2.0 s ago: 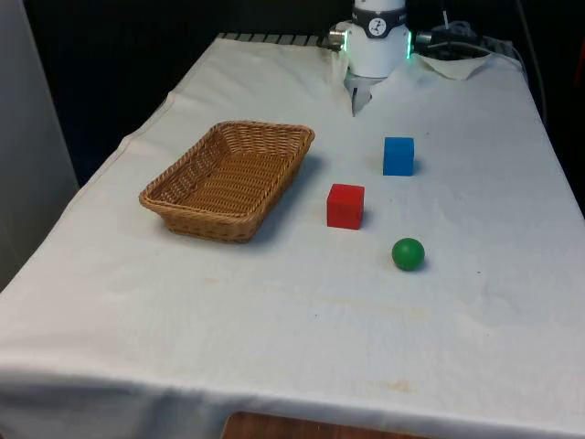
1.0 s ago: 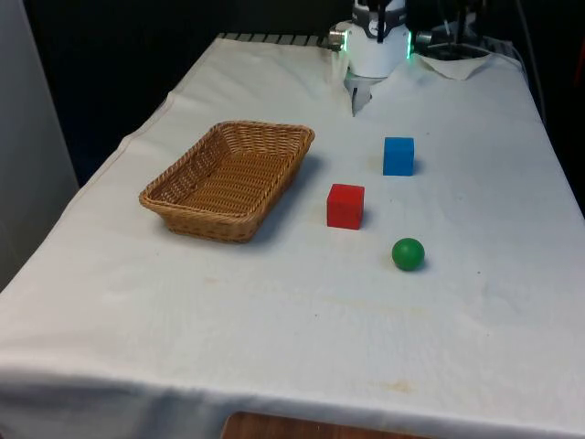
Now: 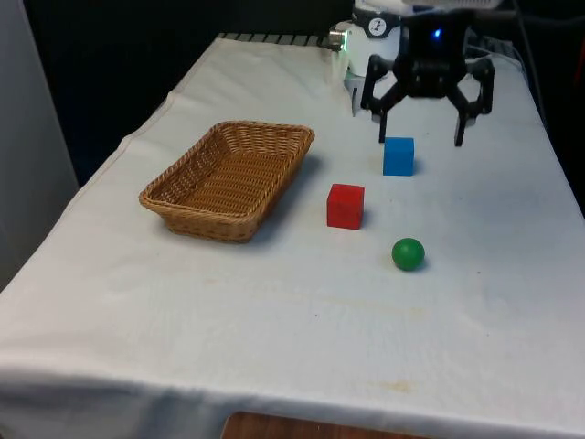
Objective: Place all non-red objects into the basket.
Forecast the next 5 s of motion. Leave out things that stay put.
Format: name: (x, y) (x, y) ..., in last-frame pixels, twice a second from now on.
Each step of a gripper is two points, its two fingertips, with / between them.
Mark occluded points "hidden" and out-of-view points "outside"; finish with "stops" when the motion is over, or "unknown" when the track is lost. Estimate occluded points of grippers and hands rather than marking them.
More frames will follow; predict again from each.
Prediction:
green ball: (408, 254) (408, 254) (408, 254) (408, 254) (408, 254) (409, 254) (412, 252) (413, 227) (406, 189) (383, 150) (346, 113)
black robot gripper: (381, 142)/(458, 145) (377, 176)/(453, 180) (374, 203)/(448, 207) (374, 227)/(446, 230) (376, 247)/(447, 250) (385, 261)/(439, 264) (394, 263)/(433, 265) (394, 240)/(430, 242) (387, 204)/(424, 204) (366, 166)/(401, 166) (329, 129)/(366, 129)

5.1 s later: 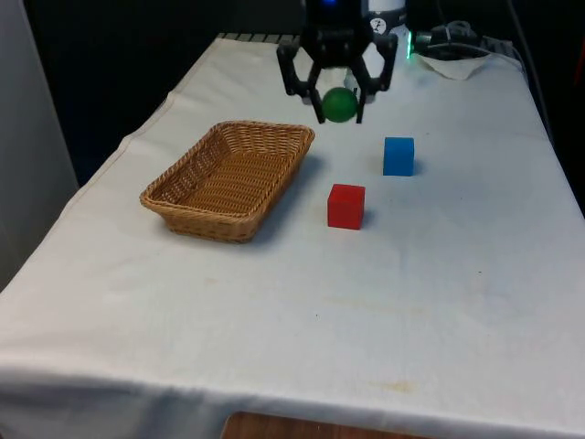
green ball: (339, 105) (293, 92) (261, 90) (240, 96) (239, 123) (241, 153) (245, 160) (250, 162) stops
black robot gripper: (322, 122)/(358, 122) (276, 109)/(313, 110) (245, 105)/(280, 107) (225, 110)/(258, 112) (224, 135)/(255, 138) (227, 163)/(256, 167) (222, 160)/(258, 165) (215, 150)/(258, 155) (208, 140)/(259, 146) (223, 112)/(278, 114) (245, 79)/(302, 78)

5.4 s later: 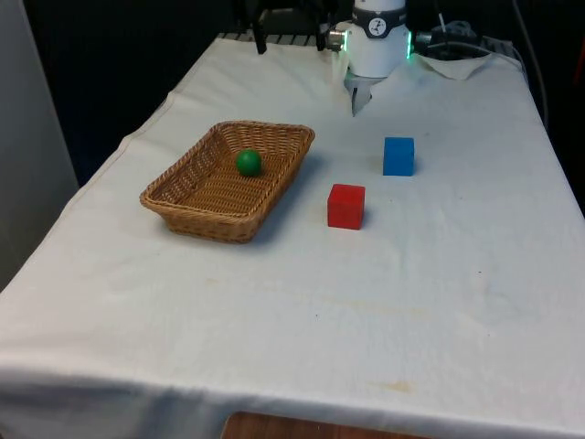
black robot gripper: (261, 52)/(321, 48) (291, 44)/(352, 41) (321, 35)/(384, 34) (351, 32)/(415, 32) (378, 54)/(439, 53) (392, 85)/(452, 84) (381, 109)/(440, 110) (387, 126)/(445, 128) (380, 140)/(436, 143) (370, 146)/(426, 149) (368, 158)/(420, 161)

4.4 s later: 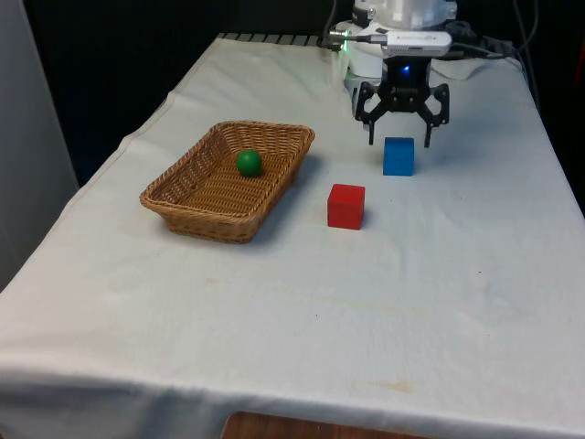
blue cube: (399, 156) (399, 156) (395, 156) (396, 144) (398, 122) (393, 102) (375, 88) (346, 88) (315, 97) (287, 116) (259, 137)
black robot gripper: (371, 144)/(427, 146) (367, 156)/(421, 160) (375, 162)/(412, 165) (379, 151)/(413, 153) (380, 130)/(416, 132) (375, 111)/(412, 112) (356, 97)/(395, 97) (326, 96)/(366, 98) (295, 104)/(335, 109) (268, 123)/(306, 129) (241, 144)/(278, 150)

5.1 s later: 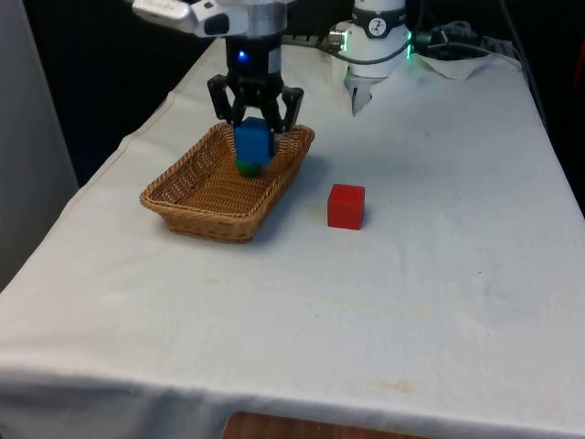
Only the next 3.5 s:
blue cube: (253, 141) (238, 157) (223, 173) (214, 183) stops
black robot gripper: (236, 148)/(272, 155) (221, 161)/(258, 169) (207, 174)/(243, 183) (195, 179)/(237, 191) (196, 167)/(247, 183) (212, 153)/(268, 168) (236, 142)/(297, 153) (250, 136)/(314, 146)

